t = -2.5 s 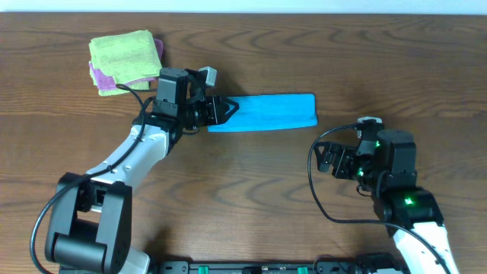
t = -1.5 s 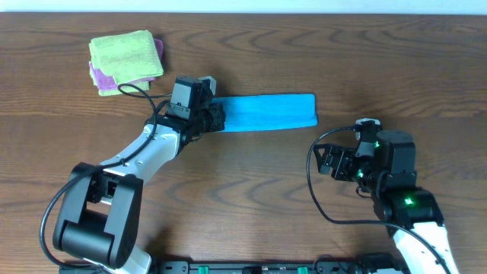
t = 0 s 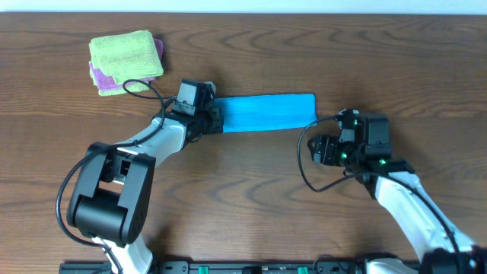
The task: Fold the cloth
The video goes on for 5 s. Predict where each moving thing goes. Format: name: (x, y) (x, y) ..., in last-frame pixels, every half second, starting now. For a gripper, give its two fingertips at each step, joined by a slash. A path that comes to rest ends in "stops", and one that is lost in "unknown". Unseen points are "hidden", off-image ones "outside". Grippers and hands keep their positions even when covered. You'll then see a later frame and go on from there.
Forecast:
blue cloth: (262, 113) (262, 113) (262, 113) (262, 113) (262, 113) (262, 113) (261, 113) (258, 112) (253, 110) (250, 110) (240, 113)
robot's right gripper: (309, 141)/(331, 144) (304, 132)/(322, 137) (316, 108)/(330, 115) (310, 109)/(322, 117) (313, 113)/(326, 123) (303, 106)/(313, 115) (294, 114)/(300, 120) (299, 112)/(299, 112) (278, 106)/(278, 106) (274, 102)/(274, 102) (251, 112)/(251, 112)

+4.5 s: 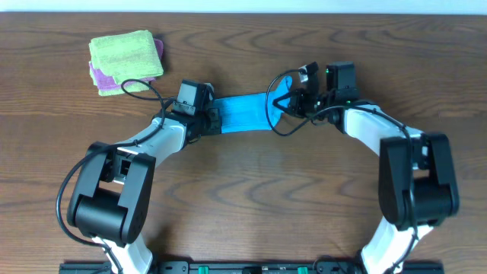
blue cloth: (250, 110) (240, 113) (236, 113) (235, 114) (234, 114) (234, 114) (233, 114) (231, 114) (229, 114) (226, 114) (223, 115)
robot's left gripper: (216, 121)/(216, 121) (216, 121)/(216, 121) (216, 121)/(216, 121) (216, 121)/(217, 121) (216, 103)/(216, 103) (209, 89)/(209, 89) (183, 81)/(184, 81) (181, 87)/(181, 87) (185, 89)/(185, 89) stops
robot's right gripper: (274, 102)/(274, 102) (251, 112)/(251, 112) (242, 113)/(242, 113) (242, 113)/(242, 113) (243, 112)/(243, 112) (237, 114)/(237, 114) (229, 112)/(229, 112) (224, 116)/(224, 116) (218, 116)/(218, 116) (215, 119)/(215, 119) (199, 114)/(219, 111)

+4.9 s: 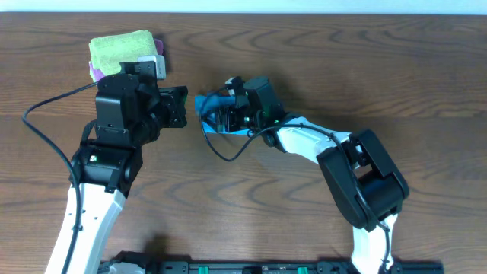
robot's left gripper: (185, 89)/(186, 89) (177, 87)/(178, 87) (180, 98)/(181, 98) (168, 118)/(194, 112) (156, 123)/(186, 115) (146, 123)/(181, 121) (150, 121)/(184, 120) (151, 121)/(185, 122) (155, 133)/(188, 133) (166, 140)/(194, 134) (174, 127)/(197, 120)
robot's right gripper: (202, 117)/(220, 115) (208, 96)/(225, 96) (242, 95)/(264, 97) (281, 104)/(314, 102) (334, 121)/(379, 119) (402, 198)/(459, 207) (438, 227)/outside (403, 171)/(454, 189) (360, 173)/(404, 176) (357, 176)/(399, 178) (356, 178)/(398, 181)

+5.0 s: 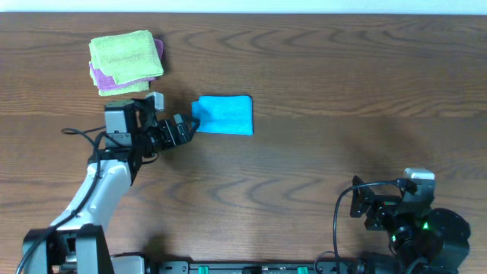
blue cloth: (222, 115) (222, 115) (222, 115) (222, 115) (222, 115) (222, 115) (223, 115) (226, 114) (228, 113) (233, 113) (240, 113)
robot's left gripper: (174, 127)/(197, 120) (168, 121)/(192, 115) (156, 125)/(181, 119) (171, 121)/(191, 117) (180, 122)/(195, 117) (192, 126)/(205, 119) (202, 128)/(215, 122) (206, 127)/(220, 121) (209, 121)/(220, 113) (214, 122)/(224, 115) (228, 126)/(229, 126)

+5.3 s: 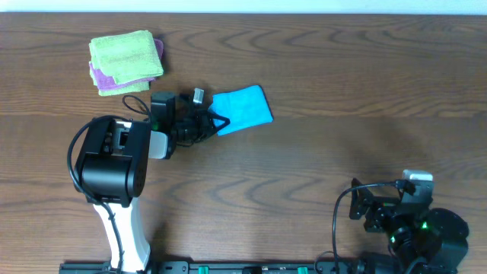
blue cloth: (240, 110) (236, 100) (234, 94) (211, 77) (193, 64) (174, 56) (153, 55) (148, 63) (142, 57) (133, 45) (131, 46)
robot's left gripper: (228, 121)/(229, 120) (227, 108)/(227, 108) (226, 101)/(226, 101) (212, 83)/(212, 83) (189, 65)/(189, 65) (178, 60)/(179, 61) (144, 58)/(145, 58) (150, 77)/(151, 78) (136, 64)/(136, 64) (129, 56)/(130, 56) (130, 58)/(130, 59)

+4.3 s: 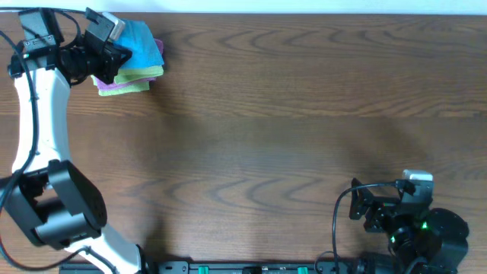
blue cloth: (134, 45) (132, 46) (130, 46) (125, 46) (125, 56) stops
robot's left gripper: (129, 53)/(129, 53) (130, 54)/(131, 54) (119, 57)/(120, 57) (102, 53)/(105, 54) (79, 50)/(111, 49) (61, 47)/(94, 40) (27, 51)/(73, 46) (63, 132)/(126, 142) (103, 195)/(162, 205) stops

